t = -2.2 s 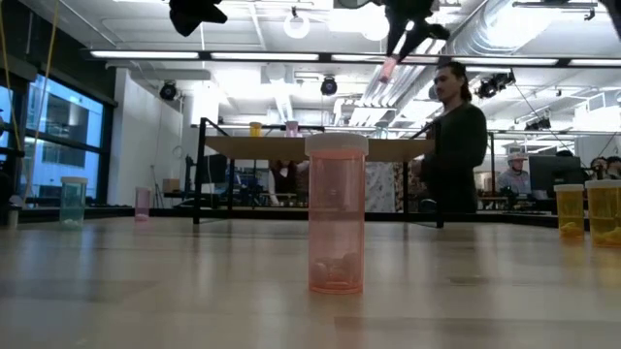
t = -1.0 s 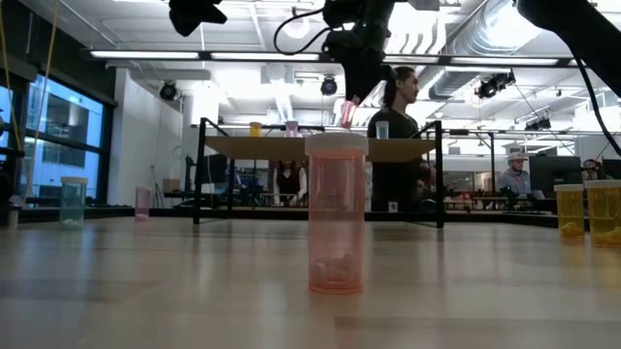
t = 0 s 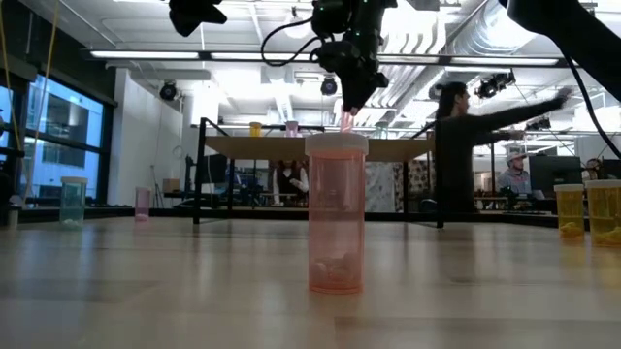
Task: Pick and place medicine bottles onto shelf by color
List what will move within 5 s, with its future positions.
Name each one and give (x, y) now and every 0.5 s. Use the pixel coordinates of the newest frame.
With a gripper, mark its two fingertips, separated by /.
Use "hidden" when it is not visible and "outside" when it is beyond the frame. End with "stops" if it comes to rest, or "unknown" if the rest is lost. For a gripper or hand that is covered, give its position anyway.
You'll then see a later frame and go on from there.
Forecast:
robot's right gripper: (348, 112)/(354, 115) (349, 112)/(354, 115) (348, 112)/(354, 115) (349, 113)/(356, 116) (347, 113)/(356, 117) (347, 113)/(356, 117) (348, 109)/(356, 113) (341, 101)/(350, 105) (348, 83)/(356, 88) (360, 85)/(367, 89) (370, 87)/(377, 92)

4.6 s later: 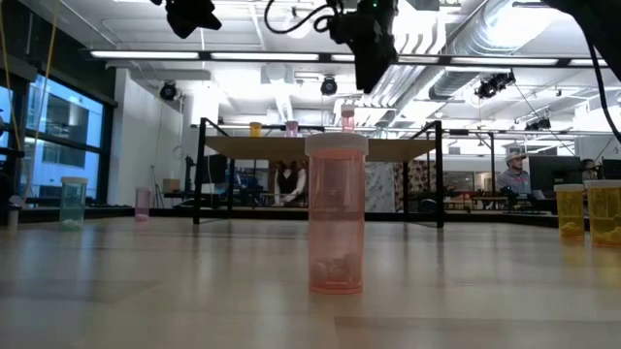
robot's right gripper: (361, 91)/(367, 95) (368, 83)/(377, 89) (354, 102)/(363, 110) (342, 116)/(352, 122) (337, 121)/(348, 128) (338, 120)/(349, 126) (332, 130)/(343, 136) (334, 131)/(345, 137) (341, 132)/(352, 137) (341, 127)/(352, 132) (336, 126)/(347, 131)

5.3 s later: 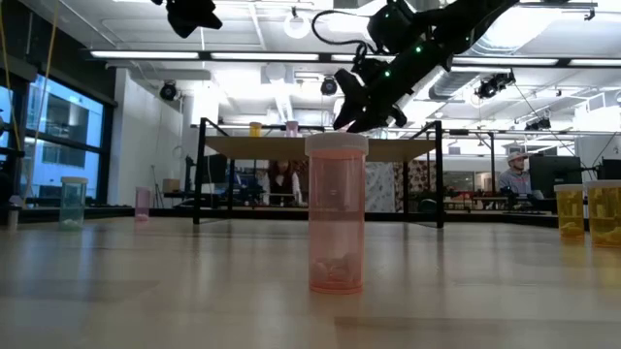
robot's left gripper: (219, 26)/(213, 12) (219, 26)/(213, 12) (219, 26)/(213, 12) (219, 26)/(213, 12) (219, 26)/(213, 12) (219, 26)/(213, 12) (219, 26)/(213, 12) (219, 26)/(213, 12) (219, 26)/(212, 12) (210, 34)/(205, 17) (194, 48)/(187, 27)
robot's right gripper: (336, 128)/(347, 133) (336, 129)/(348, 134) (337, 131)/(349, 136) (331, 122)/(342, 130) (328, 127)/(339, 135) (329, 127)/(340, 134) (331, 128)/(342, 134) (331, 128)/(342, 135) (335, 109)/(345, 117) (353, 68)/(361, 79) (369, 64)/(378, 78)

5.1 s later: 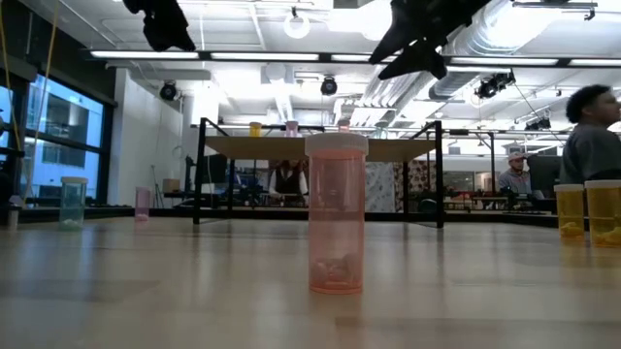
robot's left gripper: (191, 49)/(184, 29) (191, 59)/(182, 37) (198, 31)/(188, 3) (187, 19)/outside (188, 20)/outside (194, 11)/outside stops
robot's right gripper: (370, 64)/(379, 78) (410, 70)/(416, 88) (485, 57)/(489, 81) (607, 42)/(605, 71) outside outside outside outside outside outside outside

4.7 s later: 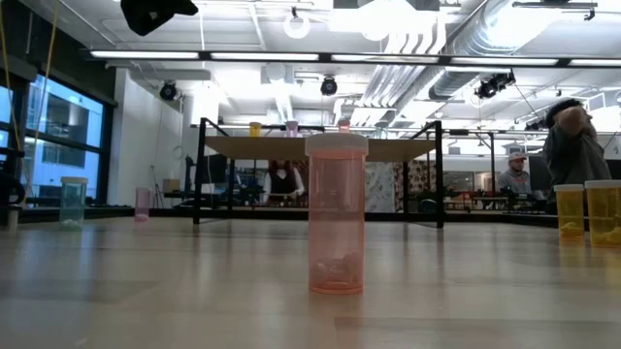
teal medicine bottle: hidden hidden hidden hidden hidden hidden hidden (490, 51) (422, 63) (399, 75) (391, 75)
robot's right gripper: outside outside outside outside outside outside outside (481, 29)/(487, 38) (415, 45)/(421, 52) (394, 62)/(400, 67) (388, 61)/(393, 67)

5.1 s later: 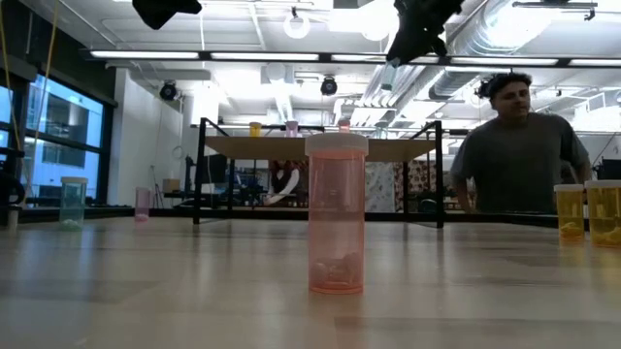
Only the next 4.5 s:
teal medicine bottle: (390, 75) (392, 98) (394, 121) stops
robot's right gripper: (388, 61)/(393, 66) (390, 97)/(396, 102) (387, 110)/(393, 114) (385, 116)/(390, 120) (383, 117)/(389, 120) (384, 117)/(389, 121) (385, 119)/(391, 123) (382, 117)/(389, 121) (378, 112)/(385, 116) (377, 85)/(384, 90)

